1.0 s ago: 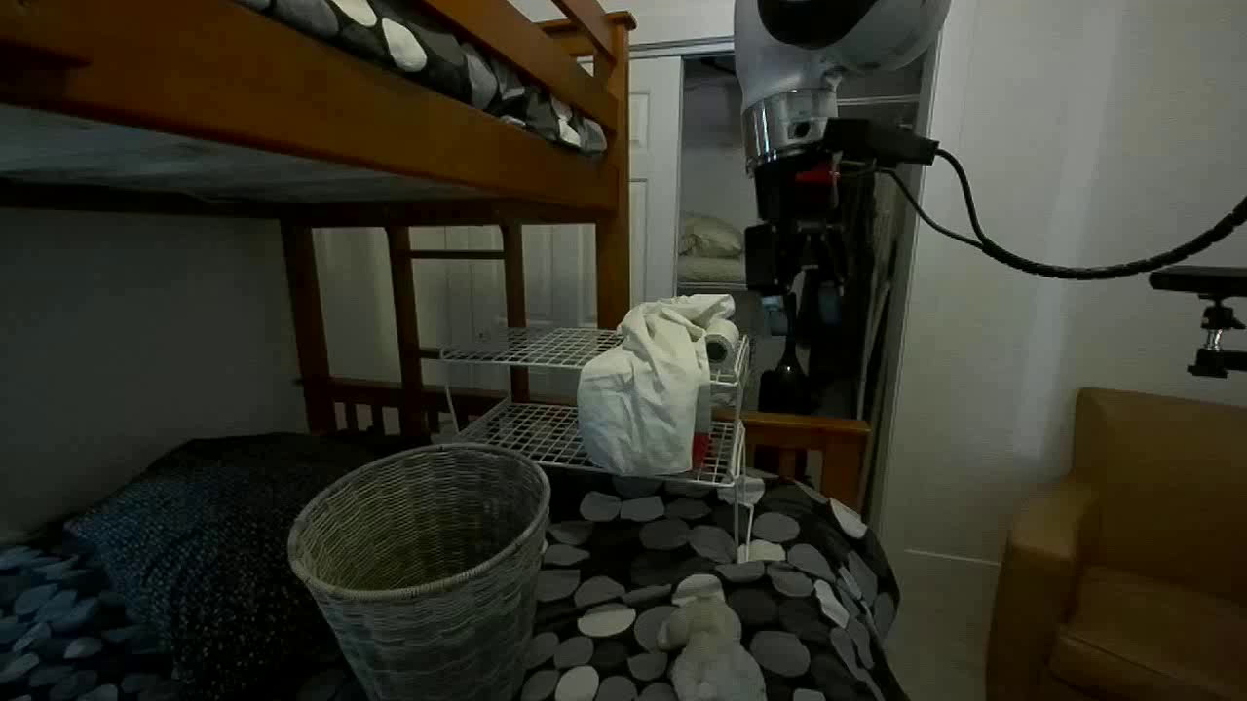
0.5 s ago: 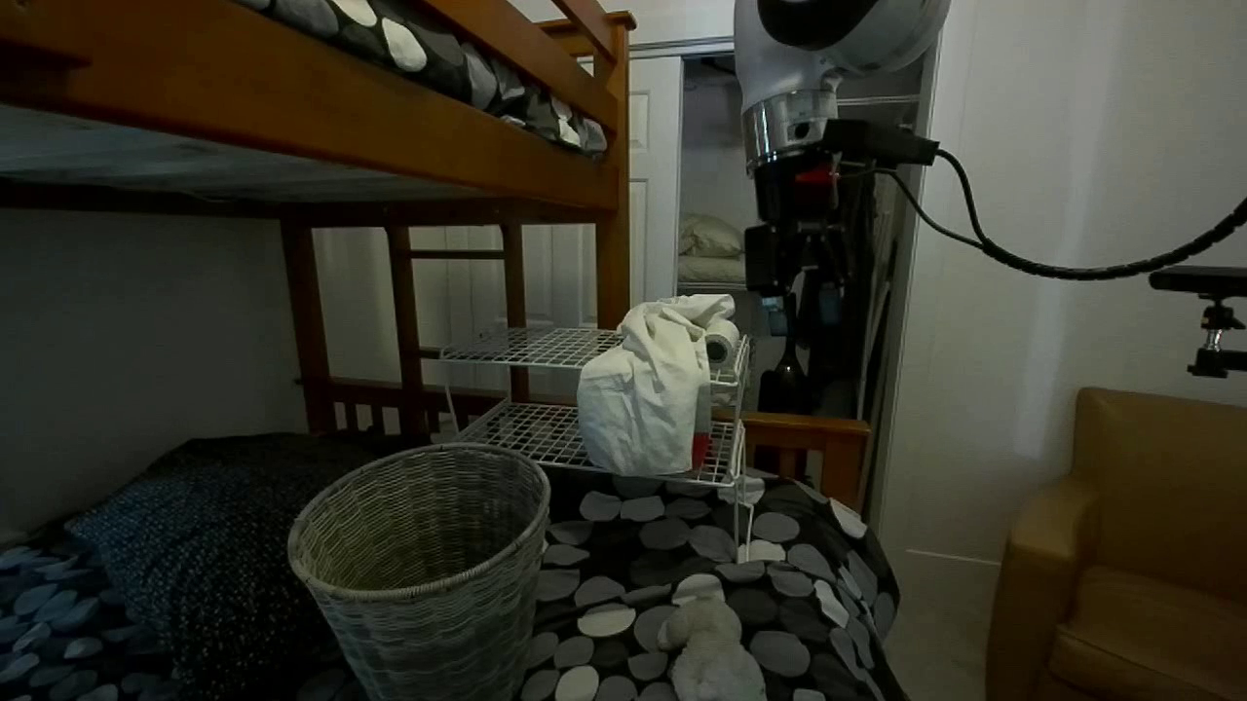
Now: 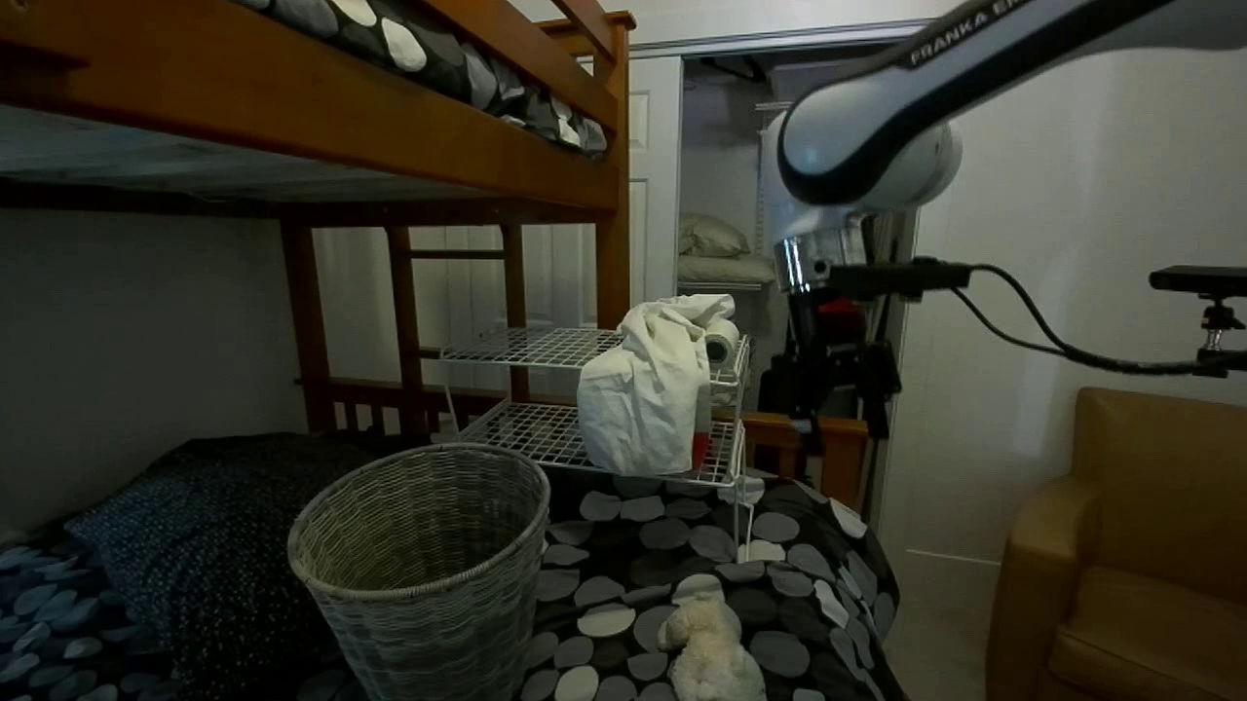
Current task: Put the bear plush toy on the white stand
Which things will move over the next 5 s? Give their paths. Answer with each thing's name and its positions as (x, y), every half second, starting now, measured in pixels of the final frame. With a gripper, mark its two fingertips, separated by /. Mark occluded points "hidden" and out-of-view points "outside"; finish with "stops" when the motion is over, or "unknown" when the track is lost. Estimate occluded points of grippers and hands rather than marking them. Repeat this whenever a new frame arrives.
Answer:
cream bear plush toy: (711, 652) (711, 652) (711, 652) (711, 653) (713, 656) (714, 659) (711, 658) (706, 654) (678, 622) (630, 564) (575, 479)
gripper: (878, 441)/(818, 458) (932, 571)/(868, 607) (895, 583)/(831, 614) (811, 531)/(743, 532) (772, 575)/(709, 558) (799, 681)/(730, 669) (768, 680)/(731, 676) (717, 673)/(710, 673) (706, 578)/(701, 578) (685, 546)/(680, 546) (578, 458)/(574, 458)

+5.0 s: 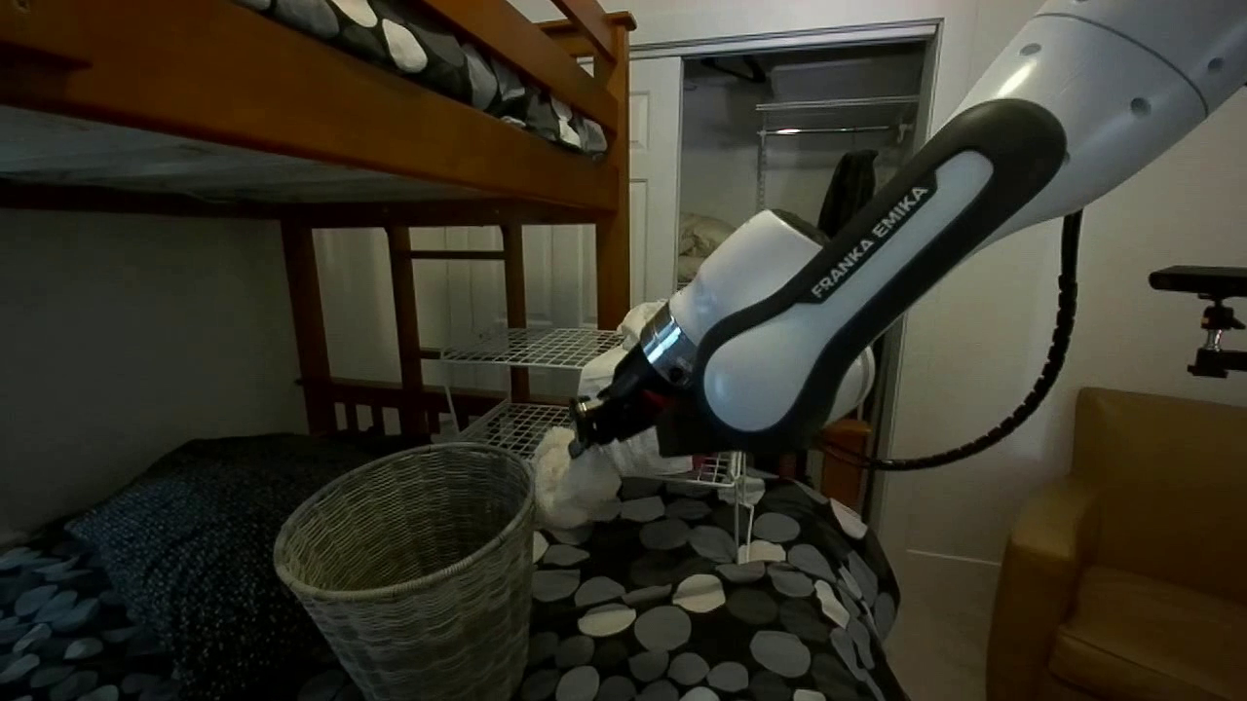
cream bear plush toy: (575, 479) (609, 353) (661, 327) (661, 312) (653, 288) (616, 285) (583, 303) (581, 329) stops
gripper: (578, 458)/(574, 458) (624, 336)/(620, 336) (676, 316)/(672, 315) (670, 298)/(666, 297) (665, 276)/(662, 275) (630, 270)/(627, 268) (594, 282)/(588, 279) (611, 288)/(582, 275) (568, 266)/(522, 246) (652, 293)/(606, 289) (749, 339)/(706, 353)

